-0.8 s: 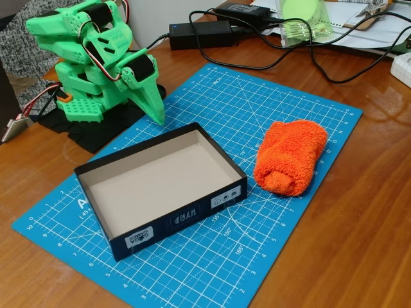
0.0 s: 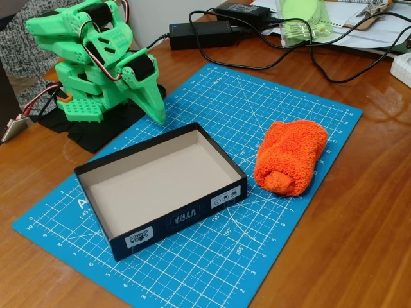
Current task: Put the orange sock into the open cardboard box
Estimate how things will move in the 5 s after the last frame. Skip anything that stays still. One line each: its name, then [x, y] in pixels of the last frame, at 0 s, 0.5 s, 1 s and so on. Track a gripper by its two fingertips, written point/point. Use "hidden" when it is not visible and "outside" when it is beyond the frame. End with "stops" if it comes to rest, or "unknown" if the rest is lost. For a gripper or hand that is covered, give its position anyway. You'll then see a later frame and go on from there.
orange fuzzy sock: [291, 157] [291, 157] [291, 157] [291, 157] [291, 157] [288, 155] [284, 150] [252, 94] [164, 130] [141, 152] [154, 184]
gripper: [162, 123]/[162, 122] [162, 123]/[163, 123] [169, 110]/[178, 103] [230, 97]/[247, 89] [276, 134]/[303, 133] [272, 158]/[299, 161] [274, 163]/[278, 163] [261, 91]/[263, 91] [157, 135]/[158, 136] [143, 149]/[143, 150] [147, 146]/[149, 158]

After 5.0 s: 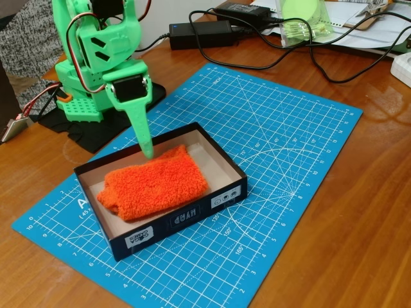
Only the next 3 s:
gripper: [147, 146]/[149, 158] [153, 92]/[153, 92] [159, 123]/[159, 123] stops

